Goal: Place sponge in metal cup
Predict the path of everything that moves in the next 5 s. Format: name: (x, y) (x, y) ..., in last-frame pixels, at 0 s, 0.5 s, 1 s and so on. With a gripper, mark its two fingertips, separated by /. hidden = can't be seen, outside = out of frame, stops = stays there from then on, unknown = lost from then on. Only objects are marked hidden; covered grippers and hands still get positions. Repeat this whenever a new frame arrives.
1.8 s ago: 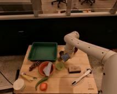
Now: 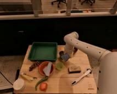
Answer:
blue sponge: (66, 57) (65, 57) (65, 56) (64, 55) (62, 54) (62, 53) (62, 53) (61, 52) (62, 53) stops
robot's right gripper: (68, 56)/(67, 56) (68, 57)/(67, 56) (67, 56)/(66, 55) (66, 54)/(65, 54) (64, 53)/(63, 53) (63, 52)/(63, 52) (66, 53)/(60, 51) (68, 54)/(58, 50) (68, 53)/(58, 49) (68, 53)/(57, 49) (68, 52)/(58, 48)

